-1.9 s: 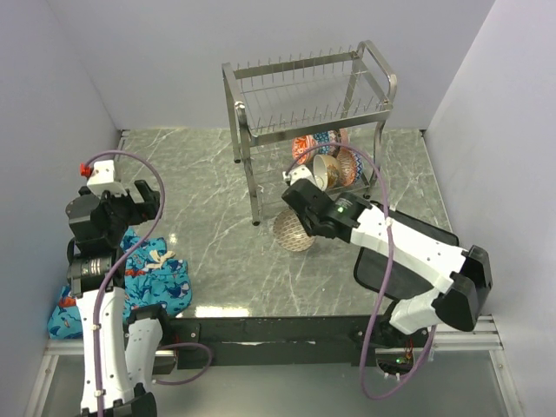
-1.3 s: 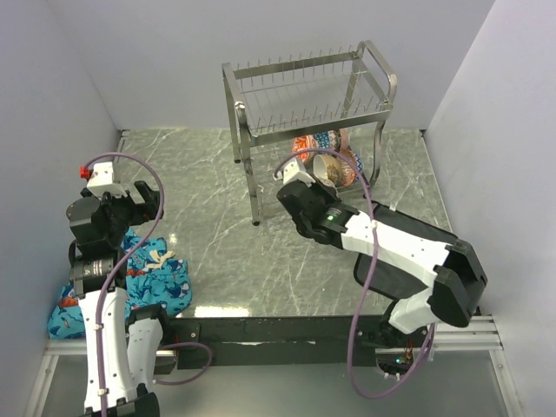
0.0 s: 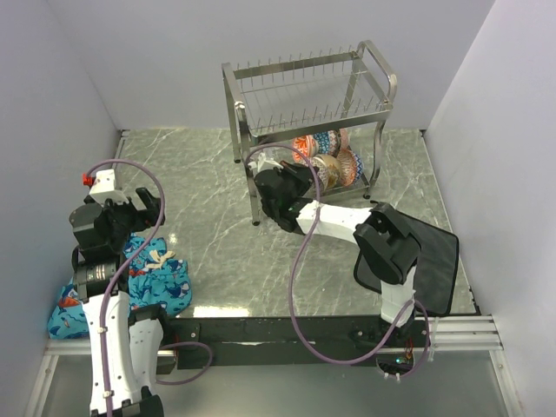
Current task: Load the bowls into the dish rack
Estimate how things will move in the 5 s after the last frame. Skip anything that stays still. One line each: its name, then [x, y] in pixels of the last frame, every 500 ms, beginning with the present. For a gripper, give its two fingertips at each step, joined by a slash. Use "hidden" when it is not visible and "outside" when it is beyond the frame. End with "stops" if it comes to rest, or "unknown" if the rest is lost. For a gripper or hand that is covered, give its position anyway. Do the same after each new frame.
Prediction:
robot's left gripper: [129, 203]/[162, 198] [129, 206]/[161, 201] [133, 207]/[164, 202] [143, 205]/[171, 201] [143, 205]/[172, 201] [144, 208]/[172, 204] [144, 209]/[172, 205] [145, 209]/[173, 205] [148, 212]/[176, 209] stops

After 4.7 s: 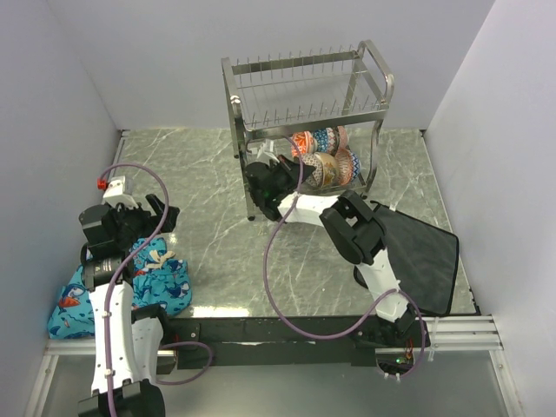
brown lattice-patterned bowl: [312, 171] [310, 169] [302, 172] [301, 173] [301, 173] [308, 185] [308, 185] [308, 185] [308, 185] [308, 185] hidden
two-tier metal dish rack: [306, 125] [306, 125] [305, 124] [305, 123] [305, 124] [307, 136] stops
robot's left gripper: [150, 212]/[177, 208] [149, 212]/[176, 208] [145, 211]/[173, 207] [143, 211]/[171, 207] [142, 210]/[170, 206] [136, 200]/[166, 197] [138, 200]/[168, 198] stops
robot's right gripper: [314, 167]/[314, 167] [311, 164]/[311, 164] [303, 170]/[303, 170] [297, 177]/[306, 170] [300, 177]/[310, 169] [310, 192]/[322, 181] [318, 181]/[331, 171] [319, 183]/[332, 173] [315, 182]/[331, 172] [308, 188]/[328, 177] [304, 192]/[327, 183]

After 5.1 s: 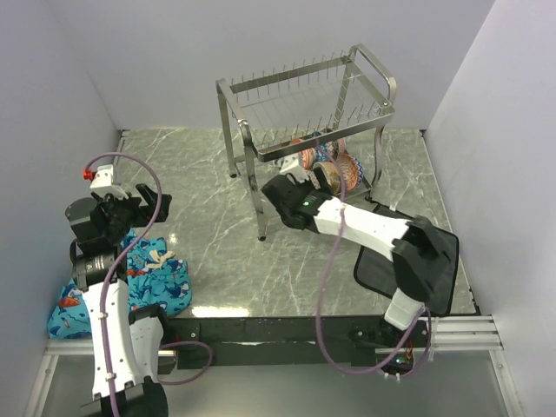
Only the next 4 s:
brown lattice-patterned bowl: hidden hidden [308, 190] [308, 190] [307, 189] [300, 186] [287, 181] [278, 177] [276, 177]
two-tier metal dish rack: [307, 136] [308, 138] [308, 141] [308, 140] [307, 139] [301, 135] [291, 131] [282, 128] [281, 128]
tan floral bowl: [328, 179] [328, 180] [329, 181] [329, 181] [327, 181] [322, 179] [311, 177] [301, 174] [300, 174]
blue zigzag bowl with orange interior: [348, 171] [350, 172] [351, 174] [350, 173] [349, 173] [344, 173] [333, 173] [324, 173] [323, 173]
orange and white bowl: [301, 155] [301, 157] [302, 159] [302, 158] [301, 157] [297, 155] [290, 150] [284, 146] [283, 146]
blue patterned bowl: [322, 148] [322, 149] [322, 150] [322, 150] [321, 149] [318, 148] [311, 146] [305, 145] [304, 144]
pink patterned bowl: [334, 144] [334, 145] [334, 146] [334, 146] [334, 145] [331, 145] [325, 144] [319, 143] [319, 143]
robot's left gripper: [141, 198]/[169, 195] [163, 184]/[189, 187] [208, 172]/[228, 183] [245, 173]/[260, 185] [254, 173]/[255, 174] [242, 167]/[242, 167] [216, 150]/[217, 150] [186, 138]/[201, 142] [165, 171]/[196, 181]
robot's right gripper: [307, 196]/[331, 188] [306, 238]/[335, 223] [342, 201]/[373, 202] [363, 186]/[395, 186] [373, 180]/[405, 183] [368, 175]/[399, 177] [367, 178]/[397, 181] [368, 185]/[398, 188] [378, 193]/[410, 197]

